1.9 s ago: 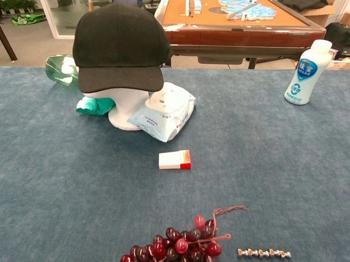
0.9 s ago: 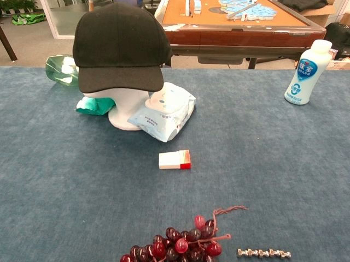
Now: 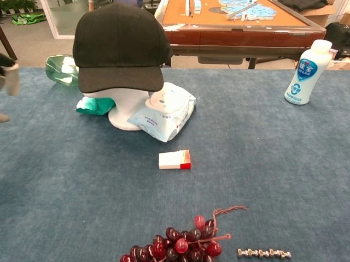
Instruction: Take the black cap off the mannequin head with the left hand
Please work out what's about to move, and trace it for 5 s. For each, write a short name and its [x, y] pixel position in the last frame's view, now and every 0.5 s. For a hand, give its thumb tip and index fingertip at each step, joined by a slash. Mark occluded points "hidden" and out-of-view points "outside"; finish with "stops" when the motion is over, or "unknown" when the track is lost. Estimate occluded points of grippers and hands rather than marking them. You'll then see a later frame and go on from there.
black baseball cap: [121, 48] [121, 48] [121, 48] [121, 48] [121, 48] [122, 44] [123, 41] [123, 37] [122, 36] [119, 34] [116, 26]
left robot hand: [9, 119]/[13, 94] [46, 107]/[49, 84] [67, 105]/[67, 82] [89, 103]/[87, 81] [105, 102]/[102, 80] [113, 91]/[110, 67] [117, 85]/[117, 56] [111, 70]/[114, 54] [105, 64]/[110, 54] [96, 59]/[102, 50] [93, 35]/[96, 23]

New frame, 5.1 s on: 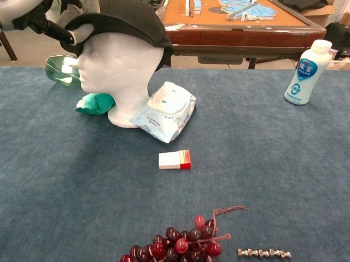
black baseball cap: [116, 23] [114, 17] [107, 13] [95, 12] [75, 14] [48, 15] [28, 20] [8, 42] [7, 91] [3, 113] [0, 131]
left robot hand: [92, 27]/[95, 14] [93, 9]/[93, 1] [90, 0]/[89, 0] outside outside outside outside outside outside outside outside

